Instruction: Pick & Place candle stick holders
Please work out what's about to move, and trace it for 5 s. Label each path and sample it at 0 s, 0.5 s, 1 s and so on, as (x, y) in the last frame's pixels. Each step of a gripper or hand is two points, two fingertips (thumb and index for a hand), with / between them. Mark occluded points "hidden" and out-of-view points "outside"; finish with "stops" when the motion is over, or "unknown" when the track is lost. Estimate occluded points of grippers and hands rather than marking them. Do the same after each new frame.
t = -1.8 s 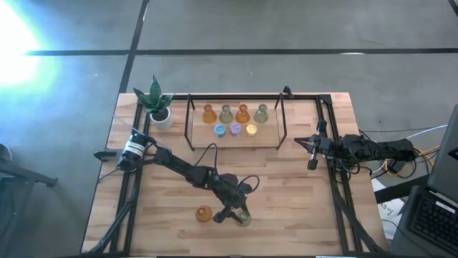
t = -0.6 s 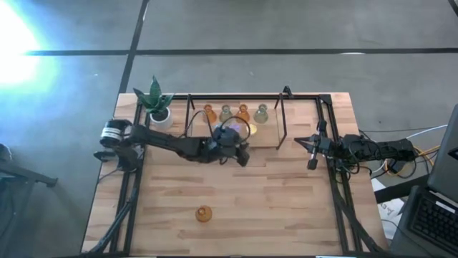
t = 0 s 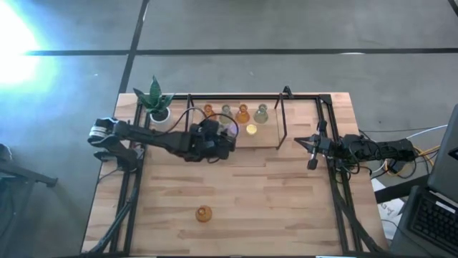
robot's left gripper: (220, 125)/(227, 128) (209, 129)/(217, 129) (210, 132)/(218, 132) (214, 133)/(222, 133) (209, 132)/(217, 132) (206, 132)/(213, 132) (205, 130)/(212, 129) (204, 129)/(212, 129) (203, 129)/(213, 128) (206, 124)/(215, 124) (206, 110)/(217, 111)

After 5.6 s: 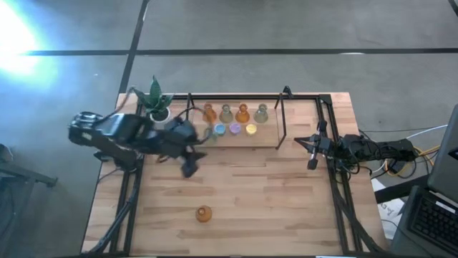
robot's left gripper: (203, 141)/(207, 152) (176, 185)/(177, 196) (174, 196)/(174, 207) (192, 197)/(191, 206) (202, 200)/(200, 208) (198, 205)/(196, 213) (195, 213)/(193, 222) (198, 205)/(197, 218) (208, 206)/(204, 221) (213, 210)/(210, 221) (215, 209)/(214, 216)
robot's right gripper: (294, 139)/(294, 139) (294, 139)/(294, 139) (299, 131)/(299, 131) (295, 136)/(295, 136) (275, 144)/(275, 144) (266, 161)/(266, 161) (269, 156)/(269, 156) (272, 148)/(272, 148) (272, 141)/(272, 141) (279, 128)/(279, 128) (279, 130)/(279, 130)

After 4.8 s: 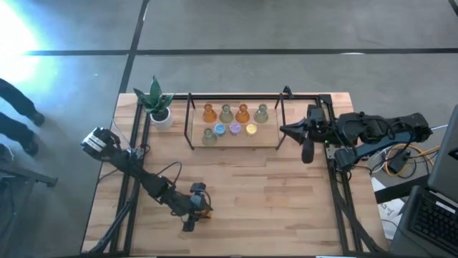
amber glass candlestick holder: (204, 212) (208, 205) (215, 192) (218, 183) (216, 183) (213, 185) (209, 187) (208, 185) (210, 181) (207, 177) (218, 178)
passerby's hand: outside outside outside outside outside outside outside outside (4, 49)/(3, 58) (16, 49)/(14, 64) (25, 79)/(17, 89)
robot's left gripper: (213, 212)/(212, 218) (217, 202)/(216, 209) (228, 188)/(224, 194) (229, 181)/(224, 185) (228, 182)/(223, 185) (223, 186)/(217, 189) (217, 189)/(211, 192) (221, 183)/(215, 185) (222, 180)/(216, 183) (223, 180)/(217, 182) (233, 173)/(223, 178)
robot's right gripper: (280, 129)/(280, 129) (273, 150)/(273, 150) (261, 163)/(261, 163) (245, 170)/(244, 167) (231, 181)/(228, 172) (225, 182)/(222, 176) (224, 182)/(220, 174) (224, 181)/(219, 172) (220, 180)/(216, 173) (217, 176)/(217, 175) (223, 175)/(223, 174)

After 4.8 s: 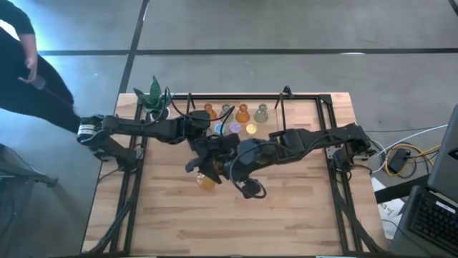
amber glass candlestick holder: (209, 178) (231, 179) (255, 151) (260, 141) (263, 137) stops
passerby's hand: (27, 67)/(19, 79) (21, 96)/(14, 103) (22, 143)/(19, 151) (4, 173)/(1, 181) outside outside outside outside outside outside outside
robot's left gripper: (229, 176)/(221, 180) (235, 163)/(227, 171) (211, 113)/(214, 129) (188, 112)/(192, 127) (178, 118)/(181, 133) (170, 122)/(174, 136) (169, 126)/(172, 139) stops
robot's right gripper: (220, 174)/(220, 174) (239, 174)/(239, 174) (261, 149)/(261, 148) (264, 136)/(264, 136) (266, 133)/(266, 133) (266, 131)/(267, 131) (266, 132)/(266, 131) (267, 132)/(267, 132) (265, 133)/(266, 132) (265, 134)/(265, 132) (263, 136)/(264, 131)

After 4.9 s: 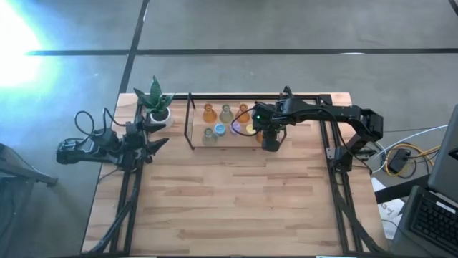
robot's left gripper: (170, 127)/(173, 140) (170, 127)/(173, 140) (170, 127)/(173, 140) (170, 127)/(173, 140) (170, 127)/(173, 140) (170, 127)/(173, 140) (170, 127)/(173, 140) (170, 128)/(173, 140) (181, 149)/(178, 164) (182, 142)/(182, 156) (182, 142)/(182, 156)
robot's right gripper: (263, 136)/(264, 131) (262, 134)/(263, 127) (268, 133)/(269, 128) (280, 139)/(280, 139) (288, 150)/(288, 150) (289, 155)/(289, 155) (289, 146)/(289, 146) stops

